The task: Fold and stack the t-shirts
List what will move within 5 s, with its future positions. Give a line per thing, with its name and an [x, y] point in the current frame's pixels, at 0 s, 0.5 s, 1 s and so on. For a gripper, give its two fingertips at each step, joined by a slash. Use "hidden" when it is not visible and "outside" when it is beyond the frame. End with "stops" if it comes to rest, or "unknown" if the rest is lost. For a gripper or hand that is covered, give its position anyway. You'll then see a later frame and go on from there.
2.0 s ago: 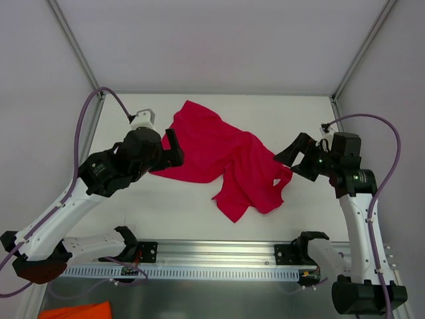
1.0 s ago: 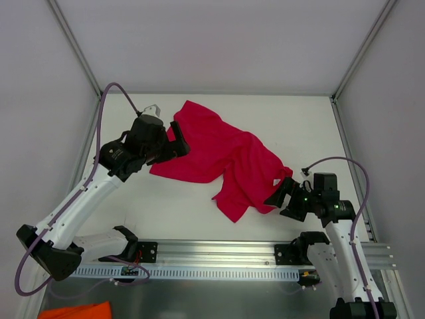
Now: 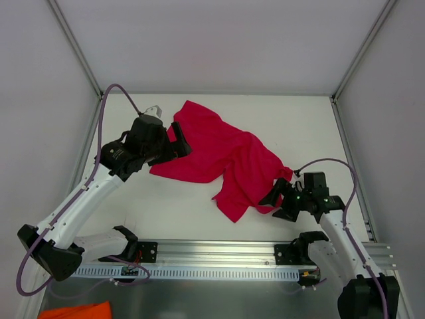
robot's left gripper: [167, 156]/[191, 149] [165, 158]/[189, 151] [166, 159]/[189, 152] [164, 160]/[188, 153] [164, 164]/[188, 158] [163, 164]/[187, 157] [163, 166]/[186, 159] [164, 166]/[187, 159] [160, 169]/[181, 160] [151, 170]/[171, 160] [144, 169]/[163, 158]
robot's right gripper: [259, 203]/[273, 214] [260, 212]/[260, 212] [263, 166]/[263, 166] [268, 166]/[287, 168] [256, 197]/[274, 202] [251, 211]/[267, 216] [246, 211]/[256, 214] [251, 208]/[251, 208] [259, 191]/[259, 191] [270, 186]/[270, 186] [279, 185]/[279, 185]

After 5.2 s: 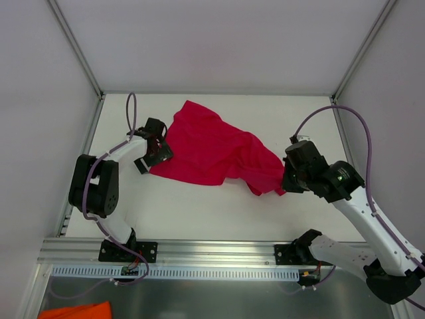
red t-shirt: [218, 152] [218, 152] [218, 153] [218, 154] [218, 154] [218, 154] [218, 154] [219, 153] [228, 147] [248, 136] [237, 123]
robot's left gripper: [148, 171]/[167, 160] [148, 176]/[167, 165] [151, 175]/[163, 168] [158, 169]/[159, 169] [146, 176]/[166, 165] [138, 175]/[156, 164] [148, 168]/[152, 166] [152, 165]/[152, 165] [149, 110]/[149, 109] [164, 76]/[165, 76] [158, 63]/[159, 62]
robot's right gripper: [283, 184]/[283, 184] [285, 183]/[285, 183] [287, 182]/[287, 182] [289, 183]/[289, 183] [288, 183]/[288, 183] [290, 184]/[290, 184] [291, 183]/[291, 183] [290, 185]/[290, 185] [293, 136]/[293, 136] [306, 93]/[306, 93] [328, 73]/[328, 73]

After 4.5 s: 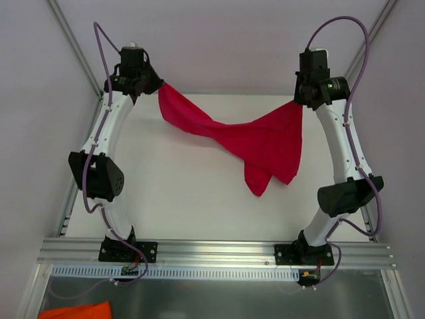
red t-shirt: [249, 136] [238, 124] [232, 124] [234, 145] [231, 158] [223, 137] [237, 115] [224, 142] [220, 163] [224, 141] [227, 111]
robot's left gripper: [162, 83]/[163, 83] [161, 63]/[162, 62] [142, 60]/[143, 60] [139, 75]/[140, 75] [151, 73]/[152, 73] [176, 56]/[176, 56] [158, 42]/[158, 42] [147, 63]/[147, 64] [158, 67]/[158, 67] [182, 59]/[182, 59] [169, 42]/[170, 42]
robot's right gripper: [305, 99]/[305, 99] [323, 73]/[323, 73] [365, 68]/[365, 68] [382, 124]/[382, 124] [367, 117]/[367, 117] [288, 74]/[288, 74] [360, 70]/[360, 70] [367, 109]/[367, 109] [350, 118]/[350, 118] [284, 88]/[284, 88] [294, 55]/[294, 55]

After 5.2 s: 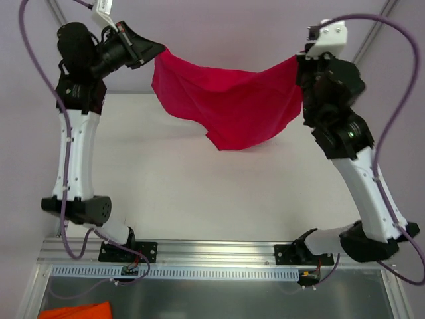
red t-shirt: [229, 101] [223, 152] [251, 161] [251, 160] [242, 152] [232, 145] [237, 132] [251, 151] [229, 214] [255, 175] [225, 151]
robot's left gripper: [164, 45]/[164, 45] [150, 79]/[150, 79] [149, 89]/[149, 90] [147, 87]/[147, 88] [169, 68]/[170, 68] [167, 77]/[167, 77] [172, 69]/[172, 69] [158, 87]/[159, 87] [140, 136]/[140, 138] [167, 70]/[167, 71] [171, 81]/[172, 81]
robot's right gripper: [312, 51]/[312, 51] [375, 86]/[375, 86] [403, 76]/[403, 76] [407, 73]/[407, 73] [294, 84]/[294, 84] [285, 80]/[285, 80] [292, 60]/[292, 60] outside outside [364, 49]/[364, 49] [279, 77]/[279, 77]

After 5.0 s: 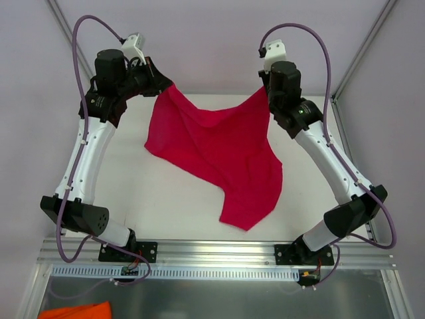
red t-shirt: [224, 150] [221, 142] [226, 134] [254, 155] [246, 184] [238, 182] [230, 172] [222, 162] stops
robot's left gripper: [171, 81]/[171, 81] [163, 92]/[163, 92] [167, 57]/[168, 57] [126, 95]/[127, 96] [128, 96]/[128, 97] [165, 86]/[166, 86] [138, 101]/[164, 96] [140, 104]/[165, 98] [154, 143]/[176, 135] [152, 165]/[171, 152] [144, 163]/[158, 146]
robot's right gripper: [279, 77]/[279, 77] [288, 82]/[288, 82] [311, 52]/[311, 52] outside outside [301, 77]/[301, 77] [292, 86]/[316, 85] [297, 86]/[323, 85] [292, 119]/[315, 118] [303, 145]/[327, 144] [303, 167]/[325, 164]

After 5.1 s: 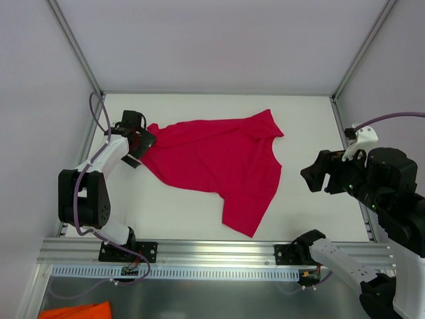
red t-shirt: [222, 162] [222, 162] [222, 162] [221, 162] [219, 165] [216, 170] [214, 173] stops
robot's left gripper: [140, 163]/[153, 145] [138, 168]/[150, 152] [143, 166]/[148, 158] [144, 164]/[145, 164] [139, 177]/[139, 177] [133, 195]/[133, 194] [132, 203]/[132, 202] [125, 179]/[138, 157] [139, 164]/[150, 147] [142, 173]/[150, 163] [140, 176]/[152, 161]
robot's right gripper: [303, 170]/[325, 167] [307, 175]/[329, 172] [310, 174]/[332, 172] [308, 174]/[331, 171] [301, 169]/[323, 166] [299, 166]/[321, 163] [299, 166]/[321, 164] [295, 169]/[317, 167] [292, 167]/[313, 166] [288, 165]/[308, 164] [286, 164]/[307, 163]

